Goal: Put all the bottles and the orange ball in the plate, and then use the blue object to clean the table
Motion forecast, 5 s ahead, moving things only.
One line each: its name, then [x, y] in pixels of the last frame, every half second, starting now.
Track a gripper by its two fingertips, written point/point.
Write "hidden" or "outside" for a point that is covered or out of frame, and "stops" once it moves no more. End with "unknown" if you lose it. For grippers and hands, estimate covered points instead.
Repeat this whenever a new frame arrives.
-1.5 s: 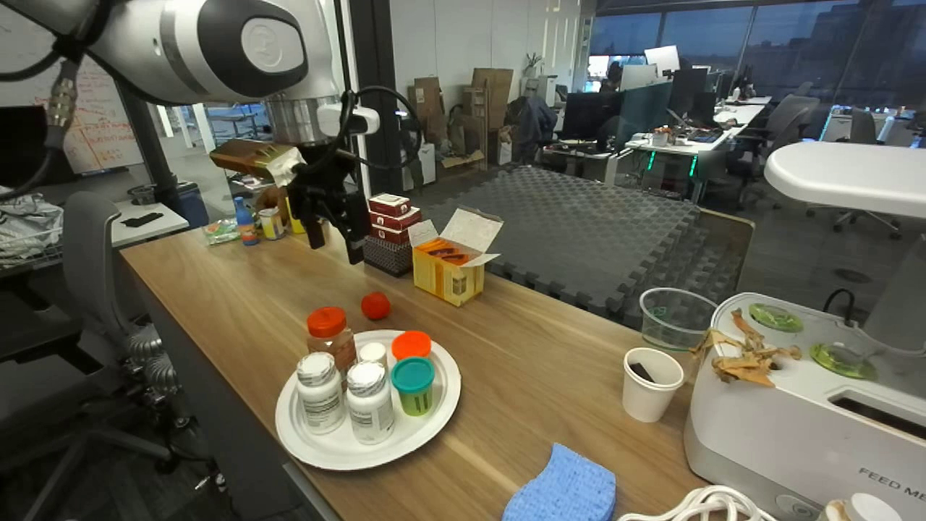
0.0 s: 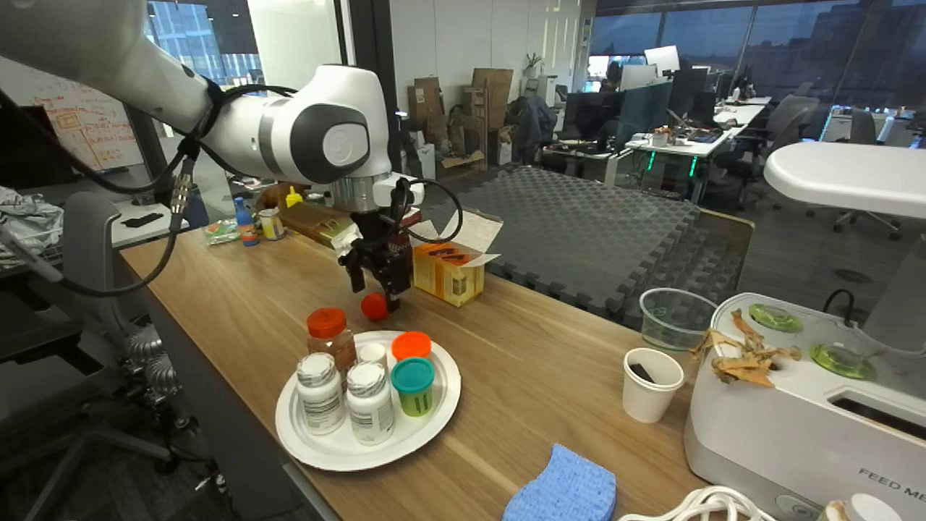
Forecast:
orange ball: [376, 307] [382, 299] [387, 291] [385, 306] [378, 334] [375, 351] stops
gripper: [392, 311]/[360, 292] [388, 318]/[370, 307] [395, 309]/[378, 298] [400, 317]/[382, 304] [389, 344]/[372, 330] [388, 335]/[361, 312] [406, 242]/[367, 224] [384, 187]/[332, 174] [315, 224]/[267, 197] [321, 234]/[272, 207] [384, 290]/[311, 261]

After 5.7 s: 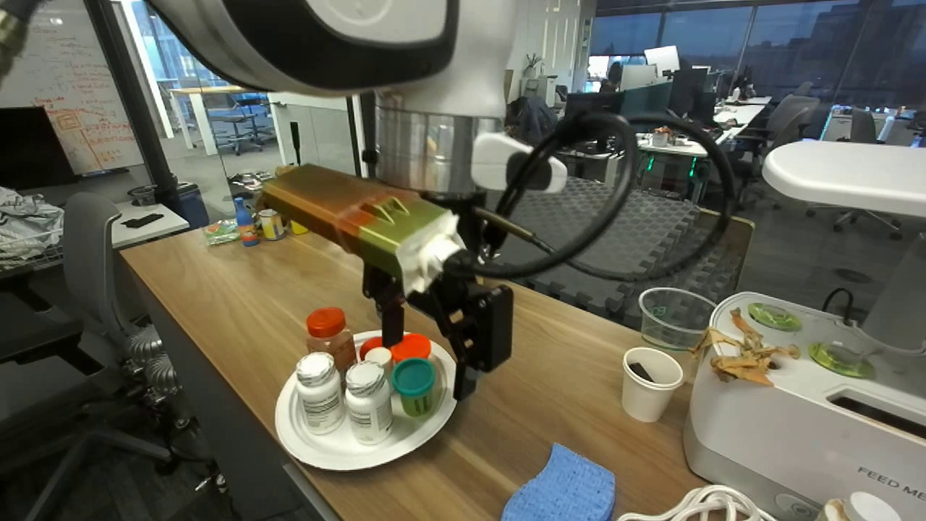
gripper: [460, 393]/[394, 346] [518, 473]/[449, 408] [516, 499]/[488, 458] [545, 474]/[544, 473] [559, 487]/[559, 486] [561, 510]/[561, 509] [559, 508]/[558, 507] [542, 451]/[542, 451] [547, 455]/[547, 454] [555, 492]/[555, 491] [554, 495]/[554, 494]

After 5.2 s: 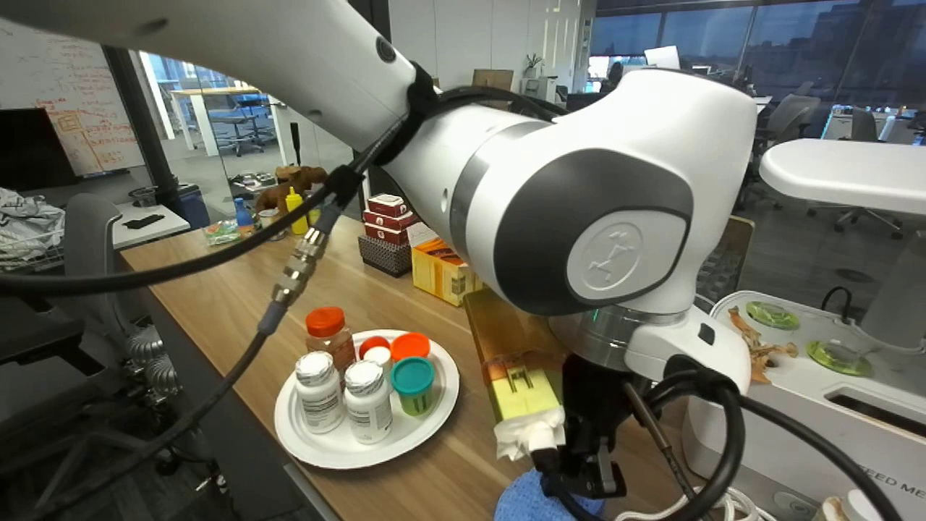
blue sponge: [550, 496] [532, 465] [521, 424] [522, 416] [517, 450] [505, 478] [508, 466] [513, 456] stops
gripper: [552, 493]/[552, 492] [536, 455]/[535, 455] [522, 415]/[522, 414] [522, 406]/[521, 405] [524, 435]/[524, 435] [509, 471]/[509, 470] [511, 458]/[511, 457] [516, 401]/[516, 400] [541, 389]/[529, 370] [560, 395]/[534, 360] [569, 421]/[525, 363]

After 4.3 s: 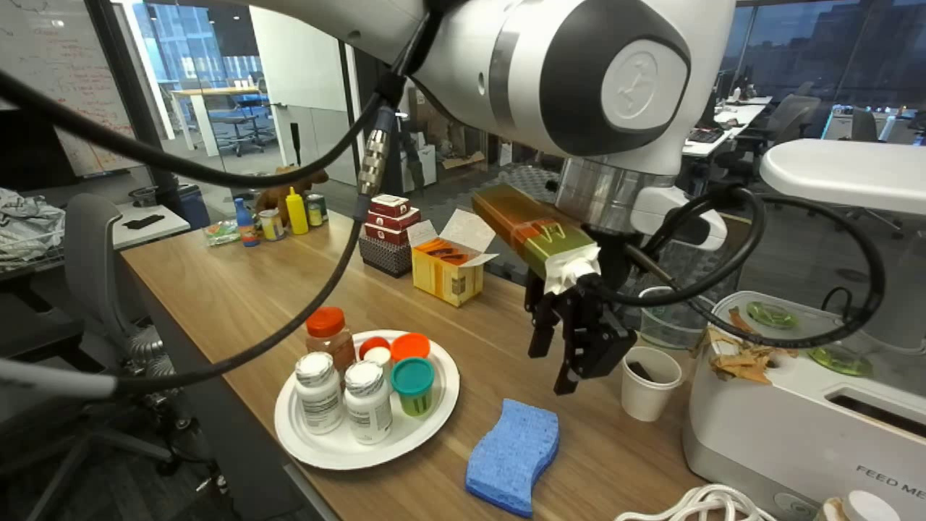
gripper: [562, 392]/[537, 358] [564, 409]/[529, 360] [560, 436]/[517, 378] [560, 474]/[521, 404] [538, 508]/[505, 423] [511, 485]/[501, 448] [483, 495]/[482, 489] [489, 509]/[483, 451] [475, 505]/[479, 419] [456, 505]/[478, 426] [464, 510]/[501, 439]

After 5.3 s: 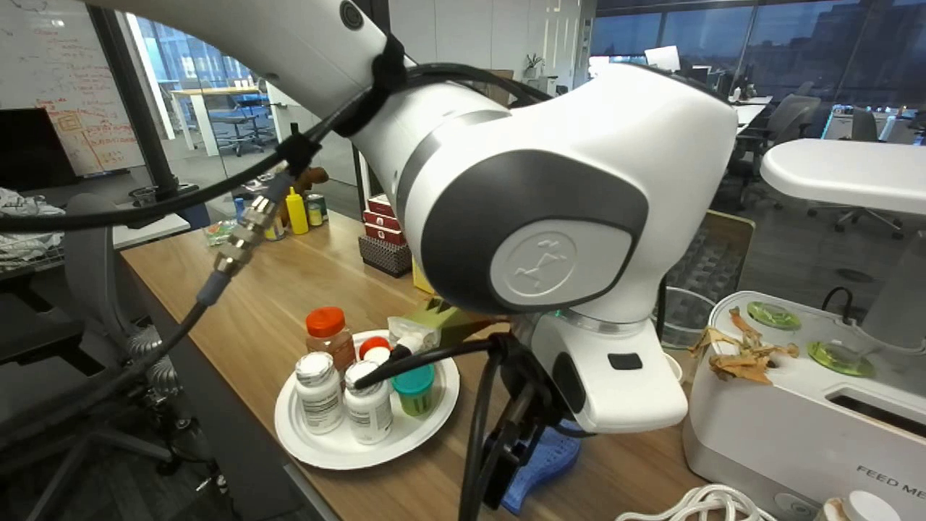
blue sponge: [525, 459] [526, 459] [527, 455] [528, 426] [531, 399] [524, 386] stops
gripper: [486, 500]/[524, 434] [515, 484]/[533, 456] [532, 462]/[533, 460] [533, 427]/[534, 426] [538, 394]/[538, 394] [520, 370]/[520, 369] [497, 352]/[497, 351] [464, 332]/[464, 331] [437, 314]/[437, 314] [443, 288]/[443, 288] [518, 272]/[518, 271]

